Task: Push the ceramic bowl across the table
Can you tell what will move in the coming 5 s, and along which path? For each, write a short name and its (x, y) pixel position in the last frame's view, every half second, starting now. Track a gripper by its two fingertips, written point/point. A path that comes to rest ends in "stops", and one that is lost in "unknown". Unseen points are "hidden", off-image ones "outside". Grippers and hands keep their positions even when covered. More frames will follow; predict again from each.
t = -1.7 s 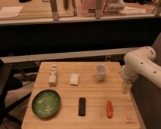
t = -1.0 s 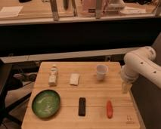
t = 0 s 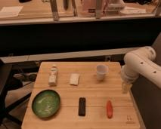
robot's right gripper: (124, 94)/(119, 76) (118, 94)/(113, 76) (109, 94)/(103, 76) (99, 95)/(92, 78) (91, 96)/(83, 80) (85, 99)/(77, 83) (81, 100)/(72, 85) (80, 101)/(71, 86) (77, 98)/(73, 91) (75, 96)/(74, 94) (74, 96)/(73, 95)

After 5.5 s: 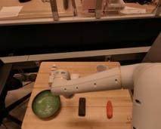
green ceramic bowl: (46, 104) (46, 104) (46, 104) (46, 104) (46, 104) (46, 104) (46, 104) (44, 105) (43, 107) (42, 109) (41, 110)
robot's right gripper: (72, 97)/(71, 95) (70, 97)/(69, 96) (69, 97)/(68, 96) (68, 98)/(66, 96) (66, 98)/(65, 97) (64, 98)/(63, 97) (62, 98)/(61, 97) (60, 98)/(59, 97) (58, 98)/(57, 97) (56, 98)/(55, 97) (55, 98)/(53, 97)

